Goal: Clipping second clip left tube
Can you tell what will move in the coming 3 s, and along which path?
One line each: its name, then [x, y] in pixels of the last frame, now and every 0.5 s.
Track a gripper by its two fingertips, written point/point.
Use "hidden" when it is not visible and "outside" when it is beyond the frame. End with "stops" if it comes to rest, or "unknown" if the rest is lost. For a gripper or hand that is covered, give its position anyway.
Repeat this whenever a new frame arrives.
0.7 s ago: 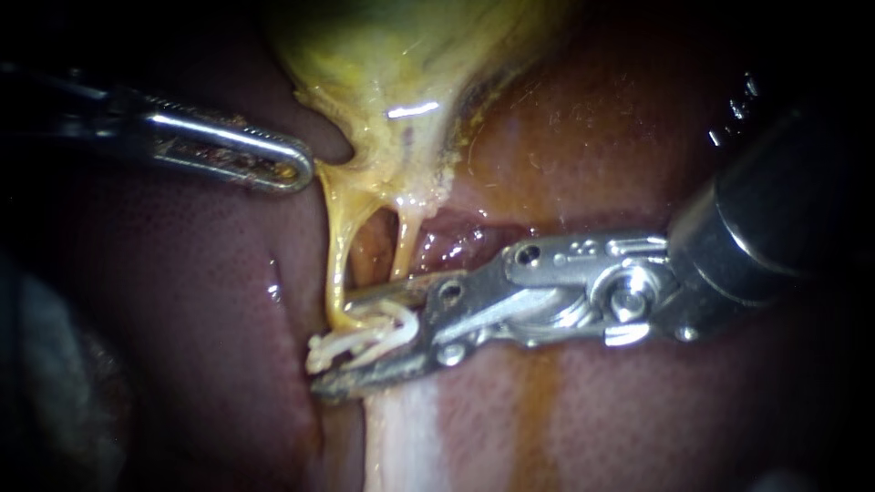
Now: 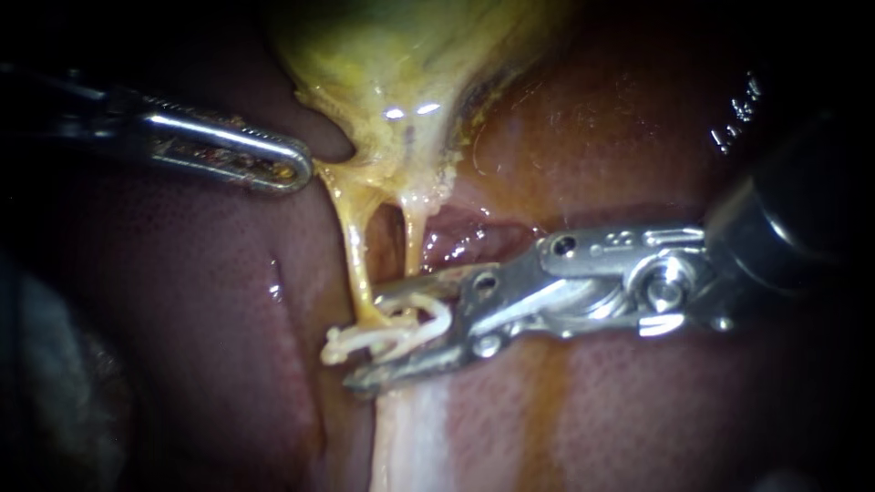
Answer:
white surgical clip: [391, 328] [406, 314] [398, 313] [380, 305] [361, 317] [349, 343] [344, 347]
right gripper: [343, 384]/[362, 299] [369, 368]/[386, 283] [354, 357]/[375, 284] [318, 354]/[338, 281] [297, 366]/[317, 295] [282, 394]/[299, 321] [276, 395]/[293, 327]

